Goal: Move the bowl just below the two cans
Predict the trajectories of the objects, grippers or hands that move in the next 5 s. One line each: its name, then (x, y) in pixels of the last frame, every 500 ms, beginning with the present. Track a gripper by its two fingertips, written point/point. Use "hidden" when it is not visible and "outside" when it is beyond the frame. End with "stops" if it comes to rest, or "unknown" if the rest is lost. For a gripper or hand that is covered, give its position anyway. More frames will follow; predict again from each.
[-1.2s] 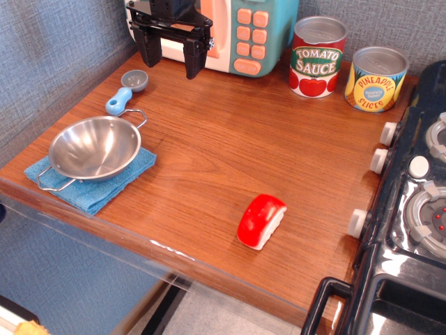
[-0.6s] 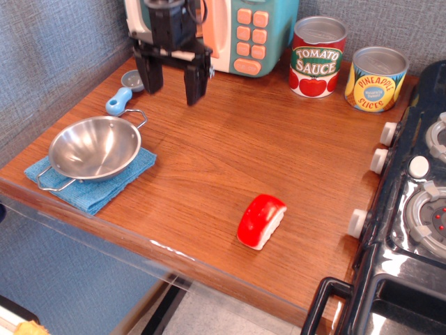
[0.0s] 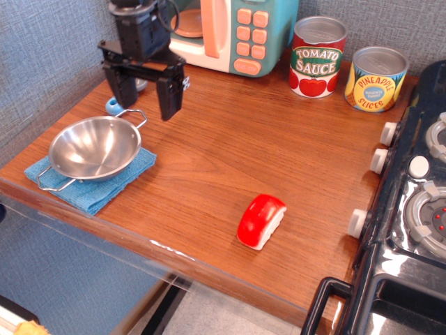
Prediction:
steel bowl with handles: (95, 149) (95, 148) (97, 145) (100, 142) (130, 129) (195, 109) (246, 117) (262, 121) (279, 126) stops
black robot gripper: (128, 107)/(168, 119) (119, 150)/(157, 163) (121, 155)/(148, 167) (123, 155)/(141, 166) (149, 129)/(163, 140) (207, 100)/(219, 111) (257, 112)/(270, 123) (274, 126)/(288, 137) (291, 140)/(307, 151) (225, 80)/(267, 93) (170, 57)/(215, 69)

